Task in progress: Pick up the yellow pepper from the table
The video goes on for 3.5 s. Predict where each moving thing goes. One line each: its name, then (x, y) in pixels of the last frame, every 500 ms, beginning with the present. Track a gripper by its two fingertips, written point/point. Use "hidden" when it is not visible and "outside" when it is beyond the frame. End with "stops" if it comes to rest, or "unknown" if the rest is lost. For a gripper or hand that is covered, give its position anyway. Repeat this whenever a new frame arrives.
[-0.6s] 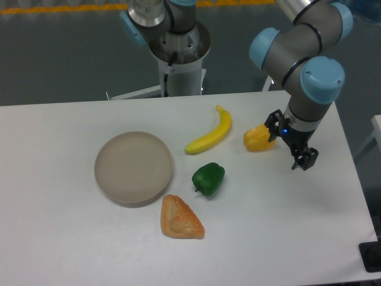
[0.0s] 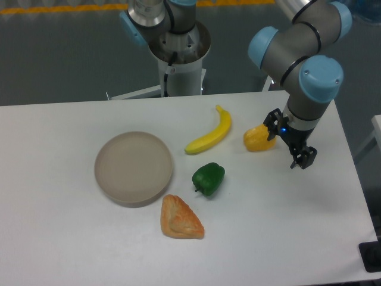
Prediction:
yellow pepper: (260, 138) (260, 138) (260, 138) (260, 138) (261, 138) (270, 140) (280, 155) (277, 170)
gripper: (294, 165)/(272, 140) (276, 156)/(258, 131) (269, 147)/(256, 122) (266, 147)/(254, 122) (265, 137)/(262, 130) (277, 134)/(273, 128) (288, 157)/(282, 151) (283, 169)/(277, 162)

